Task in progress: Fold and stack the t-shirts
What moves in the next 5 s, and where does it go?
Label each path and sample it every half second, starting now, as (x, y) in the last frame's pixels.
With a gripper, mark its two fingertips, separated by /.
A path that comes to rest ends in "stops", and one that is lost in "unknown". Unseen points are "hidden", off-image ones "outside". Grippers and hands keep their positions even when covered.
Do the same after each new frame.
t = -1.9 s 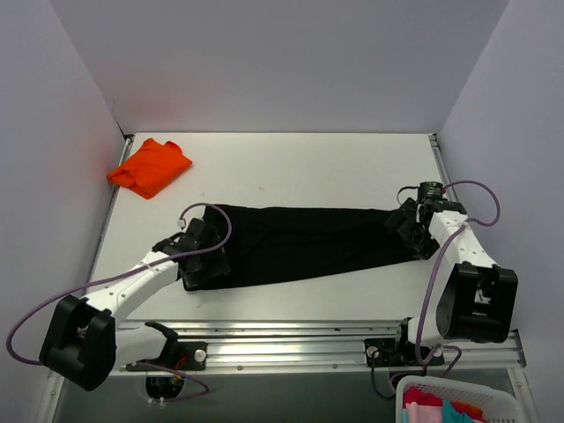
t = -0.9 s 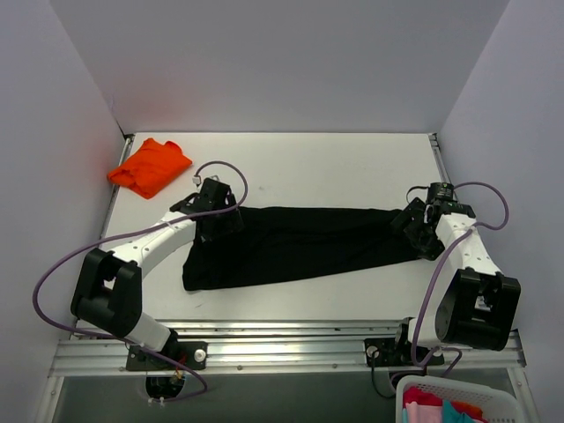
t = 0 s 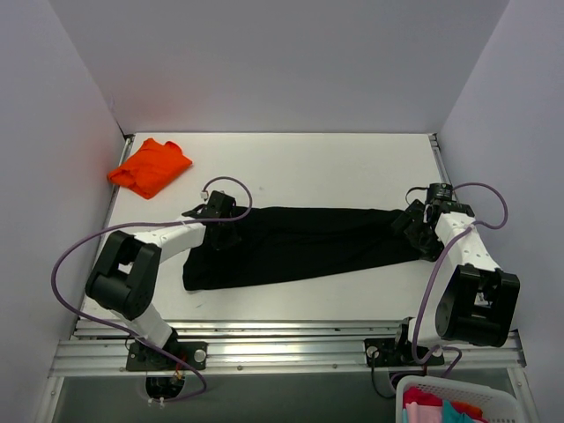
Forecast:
black t-shirt: (295, 244) (295, 244) (295, 244) (295, 244) (296, 242) (308, 226) (316, 208) (311, 204) stops
robot's left gripper: (235, 245)/(236, 245) (235, 239)/(235, 239) (250, 249)/(250, 249) (237, 266)/(265, 268) (220, 236)/(228, 233) (238, 218)/(238, 218) (256, 167)/(271, 160) (266, 105)/(286, 97) (338, 249)/(360, 246) (357, 249)/(382, 239) (346, 282)/(367, 265)
robot's right gripper: (396, 235)/(421, 257) (396, 235)/(421, 257) (396, 235)/(421, 257) (395, 238)/(421, 260) (396, 237)/(421, 259) (396, 231)/(420, 253) (394, 212)/(415, 236) (379, 200)/(402, 222) (390, 168)/(415, 191) (401, 173)/(427, 198) (409, 179)/(435, 205)

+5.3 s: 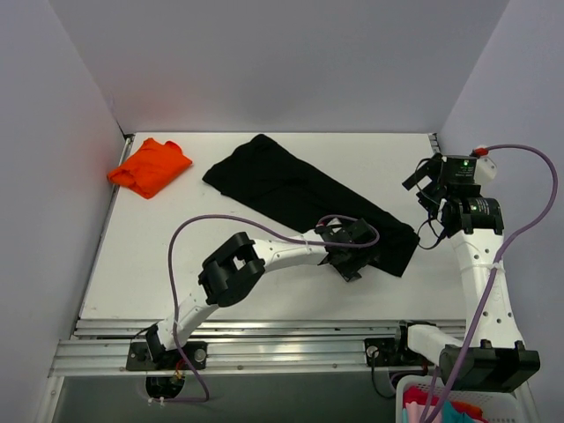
black t-shirt: (308, 202) (308, 201) (300, 204) (278, 219) (261, 235) stops
robot's left gripper: (359, 276)/(376, 261) (377, 258)/(388, 248) (371, 253)/(371, 253) (286, 291)/(286, 291) (228, 316)/(246, 293) (232, 293)/(256, 273) (241, 292)/(267, 275) (230, 303)/(253, 286) (229, 308)/(253, 291) (231, 320)/(254, 305) (228, 345)/(250, 334)
robot's right gripper: (411, 183)/(437, 210) (411, 189)/(438, 215) (410, 190)/(437, 216) (359, 232)/(386, 252) (302, 264)/(328, 275) (265, 296)/(287, 303) (288, 300)/(310, 306) (305, 306)/(322, 312) (289, 309)/(300, 312) (289, 311)/(290, 312) (289, 311)/(291, 312)

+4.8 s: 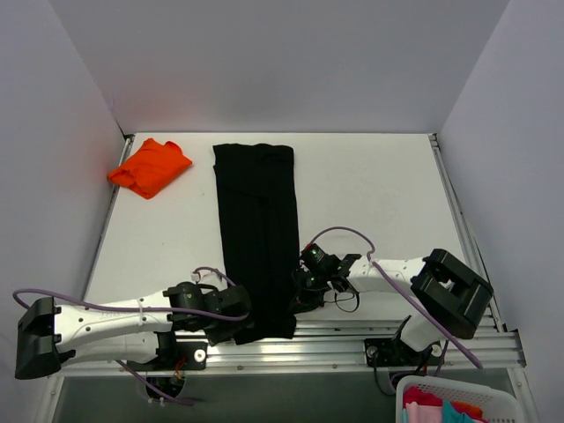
black t-shirt: (259, 239) (259, 239) (262, 240) (262, 240) (263, 235) (263, 229) (262, 216) (263, 204) (262, 197) stops
robot's left gripper: (229, 337)/(251, 324) (227, 343)/(248, 332) (237, 341)/(251, 335) (244, 341)/(264, 334) (273, 325)/(273, 325) (258, 306)/(258, 306) (242, 259)/(242, 259) (245, 217)/(245, 217) (241, 197)/(241, 197) (224, 185)/(243, 171) (220, 213)/(242, 198)
robot's right gripper: (289, 311)/(291, 312) (290, 311)/(292, 312) (300, 311)/(302, 311) (300, 311)/(302, 311) (306, 310)/(307, 311) (306, 291)/(308, 291) (294, 249)/(295, 249) (290, 215)/(292, 215) (285, 198)/(291, 201) (291, 176)/(313, 190) (306, 198)/(329, 211)

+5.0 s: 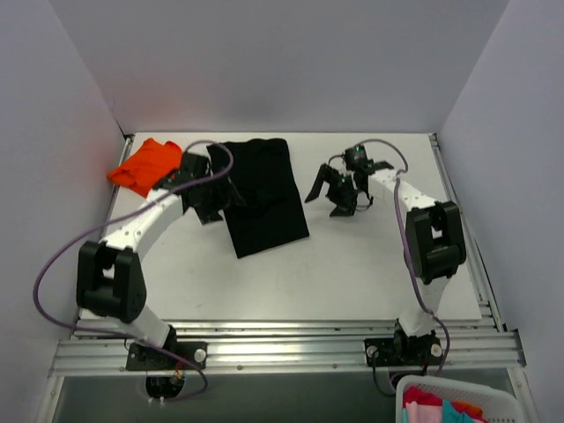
black t-shirt: (259, 195) (259, 195) (259, 195) (259, 195) (262, 197) (271, 204) (281, 216) (288, 227) (288, 226) (287, 221) (287, 220)
robot's left gripper: (222, 217)/(244, 203) (232, 258)/(253, 241) (234, 256)/(252, 238) (247, 253)/(263, 235) (252, 251)/(260, 242) (257, 254)/(257, 254) (253, 248)/(253, 248) (257, 244)/(257, 244) (258, 223)/(258, 223) (243, 201)/(261, 185) (222, 155)/(240, 139)
robot's right gripper: (306, 201)/(330, 214) (309, 219)/(331, 231) (302, 215)/(322, 226) (289, 226)/(301, 232) (297, 235)/(298, 236) (303, 242)/(305, 243) (314, 234)/(316, 235) (319, 236)/(321, 237) (317, 219)/(319, 219) (299, 181)/(318, 190) (319, 162)/(344, 176)

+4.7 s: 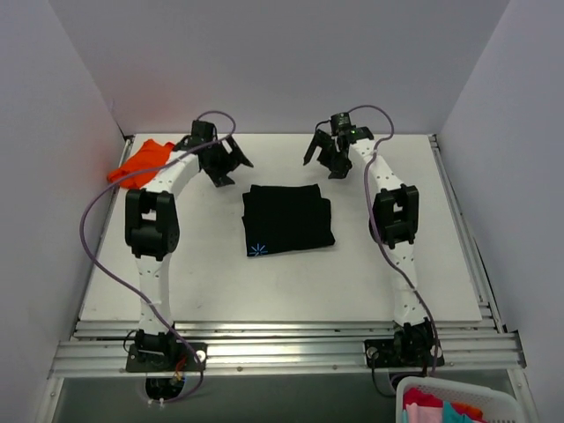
black t-shirt: (287, 220) (287, 220) (287, 220) (291, 218) (285, 203) (249, 184) (208, 172) (166, 160) (155, 158) stops
robot's left gripper: (235, 180)/(252, 164) (215, 193)/(234, 178) (231, 236)/(247, 221) (257, 229)/(269, 219) (266, 215)/(266, 215) (217, 148)/(217, 148) (166, 143)/(166, 143) (132, 143)/(132, 143) (112, 186)/(126, 167) (85, 196)/(101, 173) (153, 224)/(175, 202)
robot's right gripper: (303, 163)/(328, 176) (335, 166)/(362, 181) (351, 174)/(379, 189) (357, 186)/(386, 201) (358, 190)/(387, 205) (358, 194)/(386, 210) (357, 203)/(384, 219) (351, 210)/(379, 225) (349, 220)/(378, 234) (354, 213)/(383, 228) (360, 178)/(393, 188)

